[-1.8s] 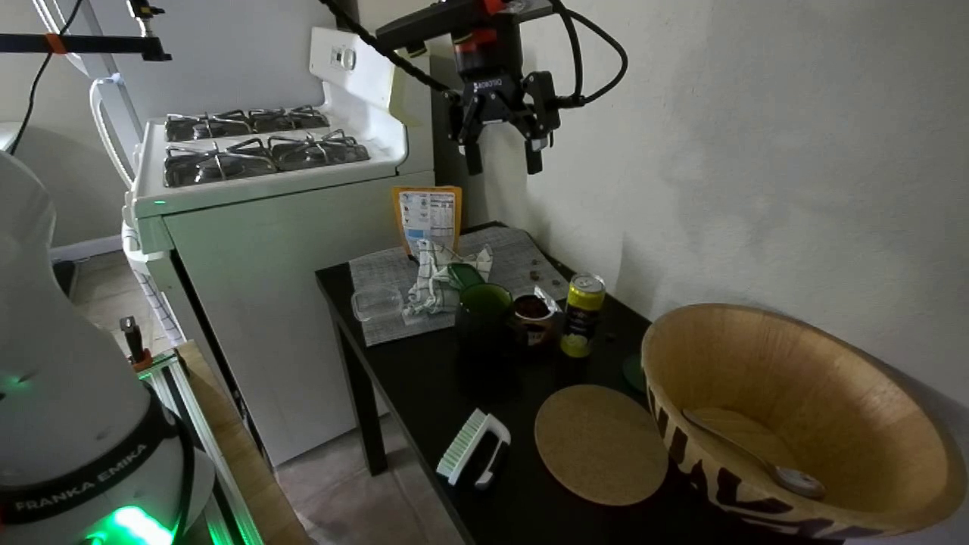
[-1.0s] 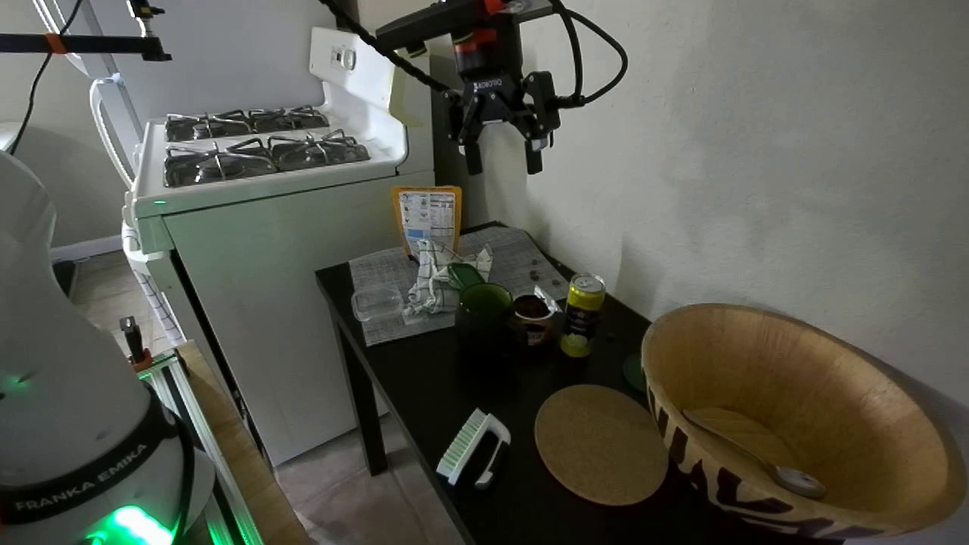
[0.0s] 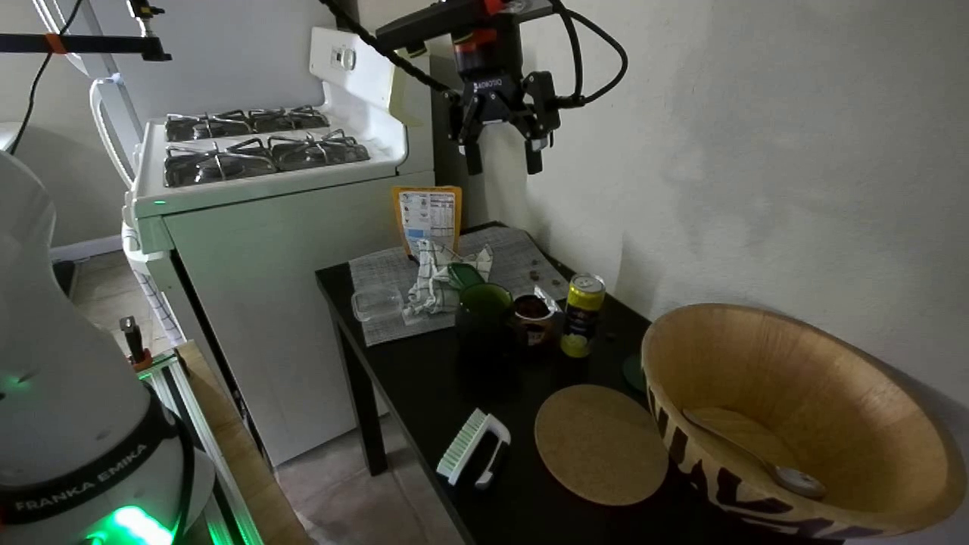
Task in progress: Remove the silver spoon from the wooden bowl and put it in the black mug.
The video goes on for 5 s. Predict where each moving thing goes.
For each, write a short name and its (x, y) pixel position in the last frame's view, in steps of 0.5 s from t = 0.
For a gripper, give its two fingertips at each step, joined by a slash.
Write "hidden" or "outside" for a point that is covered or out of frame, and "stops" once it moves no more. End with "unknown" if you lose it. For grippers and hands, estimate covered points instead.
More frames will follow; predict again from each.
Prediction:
gripper: (536, 173)/(480, 175) (533, 172)/(479, 171) (533, 171)/(479, 170) (533, 171)/(479, 170) (533, 171)/(479, 170) (533, 171)/(479, 170) (533, 171)/(479, 170) (533, 171)/(479, 170) (533, 171)/(479, 170) (531, 172)/(478, 168) (527, 143)/(486, 123)

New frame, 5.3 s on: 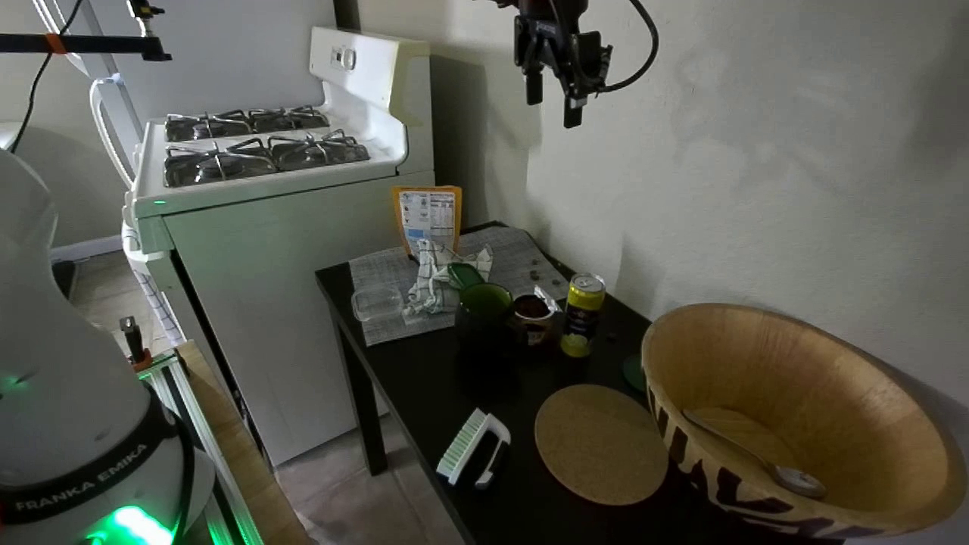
gripper: (576, 127)/(540, 106) (690, 152)/(661, 126) (797, 230)/(773, 200) (818, 280)/(803, 248) (802, 319)/(789, 284) (799, 401)/(784, 358) (780, 431)/(764, 388) (773, 435)/(755, 396) (776, 428)/(754, 391) (760, 457)/(741, 408) (747, 449)/(736, 401)

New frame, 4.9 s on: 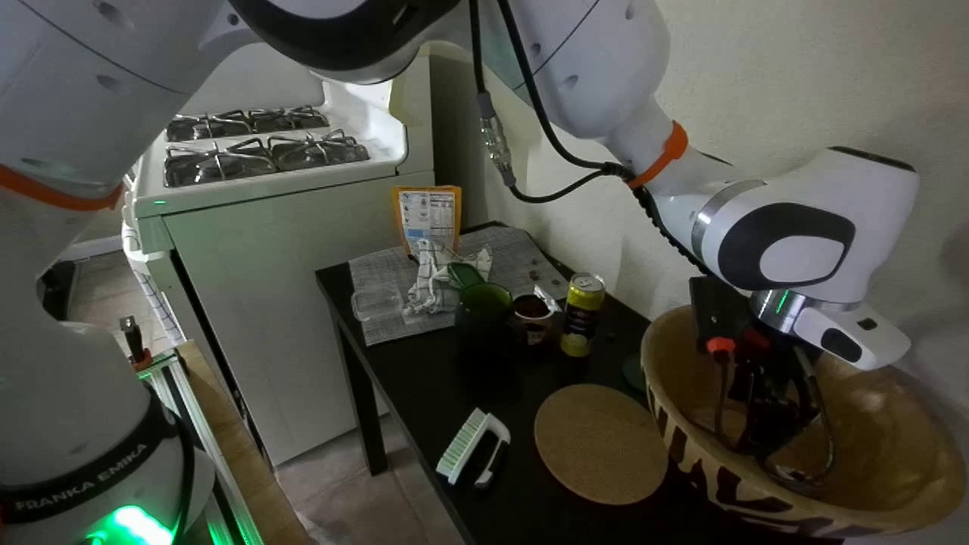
silver spoon: (759, 457) (759, 457) (758, 458) (752, 460) (750, 462) (748, 465) (752, 449) (753, 421) (730, 355) (669, 316) (564, 308)
gripper: (748, 452)/(736, 403) (748, 448)/(740, 403) (750, 450)/(746, 420) (756, 467)/(752, 434) (758, 474)/(754, 447) (742, 467)/(742, 463) (743, 464)/(742, 459) (757, 437)/(756, 432) (742, 361)/(741, 356) (669, 329)/(668, 325) (566, 322)/(564, 317)

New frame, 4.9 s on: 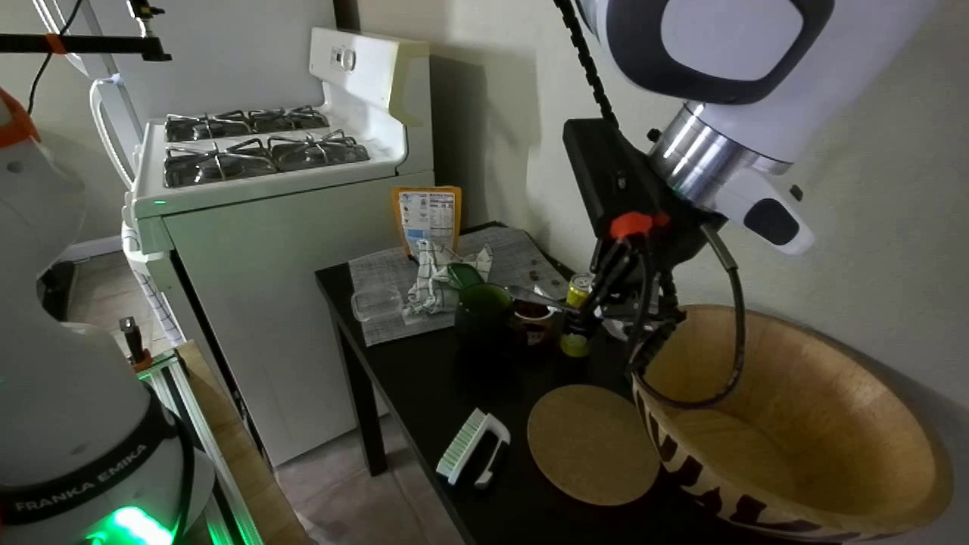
silver spoon: (574, 310) (535, 302) (481, 304) (460, 267) (438, 250) (453, 249) (457, 262) (467, 272) (472, 284) (469, 296) (468, 297)
gripper: (589, 327)/(588, 321) (549, 318)/(548, 313) (487, 321)/(488, 316) (464, 281)/(465, 277) (437, 262)/(438, 259) (454, 261)/(455, 257) (457, 273)/(458, 270) (471, 285)/(472, 282) (476, 296)/(478, 291) (477, 303)/(484, 279) (476, 300)/(471, 257)

